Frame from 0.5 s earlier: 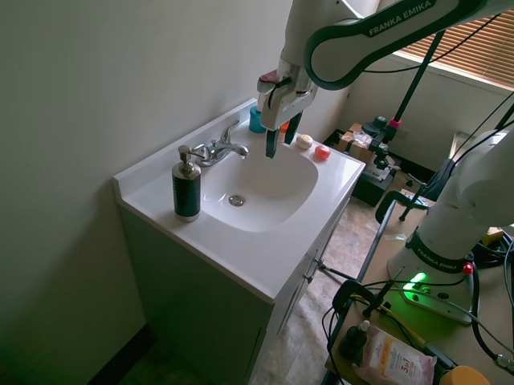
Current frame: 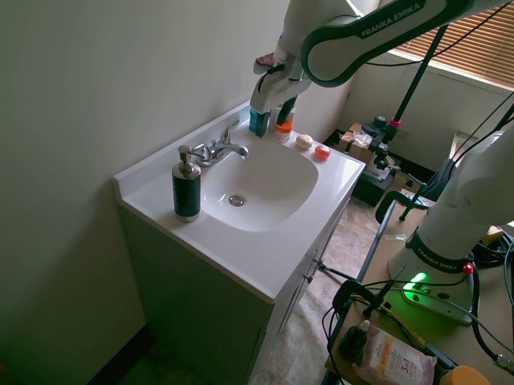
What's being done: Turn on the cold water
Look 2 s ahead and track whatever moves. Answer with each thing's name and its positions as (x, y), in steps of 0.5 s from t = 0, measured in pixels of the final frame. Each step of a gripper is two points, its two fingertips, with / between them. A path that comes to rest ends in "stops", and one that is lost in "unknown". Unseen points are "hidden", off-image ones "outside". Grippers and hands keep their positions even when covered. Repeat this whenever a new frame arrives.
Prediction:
gripper: (286, 120)/(267, 129) (264, 96)/(244, 105) (258, 104)/(238, 114) (265, 116)/(246, 125) (276, 126)/(256, 135)

